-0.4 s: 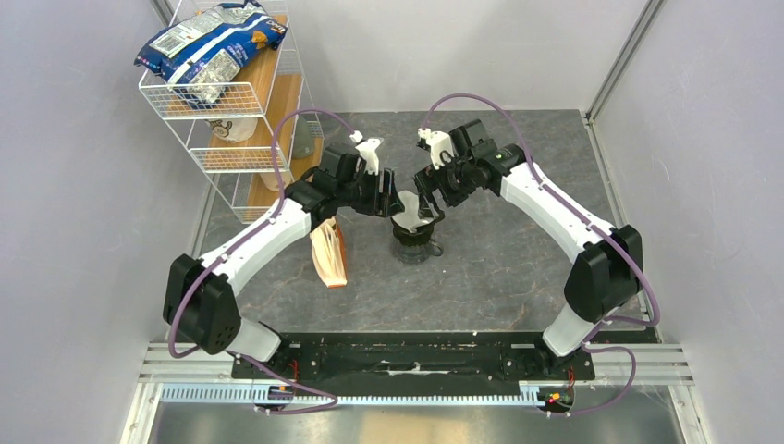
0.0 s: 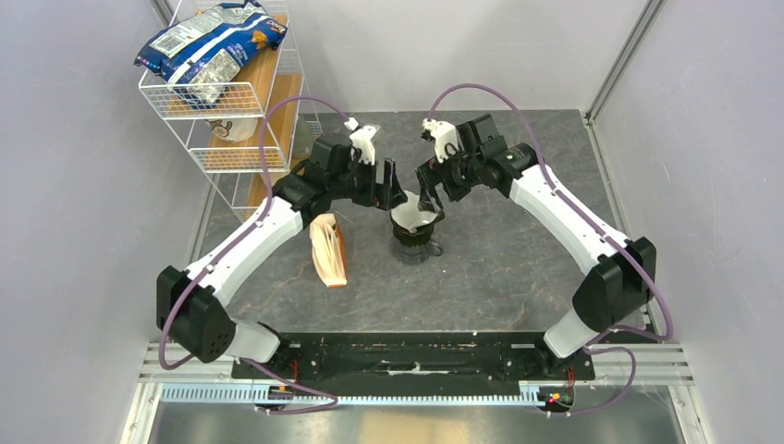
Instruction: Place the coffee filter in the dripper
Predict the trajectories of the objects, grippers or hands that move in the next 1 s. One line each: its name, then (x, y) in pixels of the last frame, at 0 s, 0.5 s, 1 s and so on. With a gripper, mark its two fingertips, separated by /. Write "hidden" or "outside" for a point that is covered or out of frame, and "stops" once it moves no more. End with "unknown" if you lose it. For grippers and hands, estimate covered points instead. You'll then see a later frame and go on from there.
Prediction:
robot's left gripper: (380, 191)/(406, 198) (341, 146)/(372, 156) (320, 195)/(351, 205)
robot's right gripper: (421, 207)/(443, 189) (440, 175)/(468, 157) (475, 198)/(507, 188)

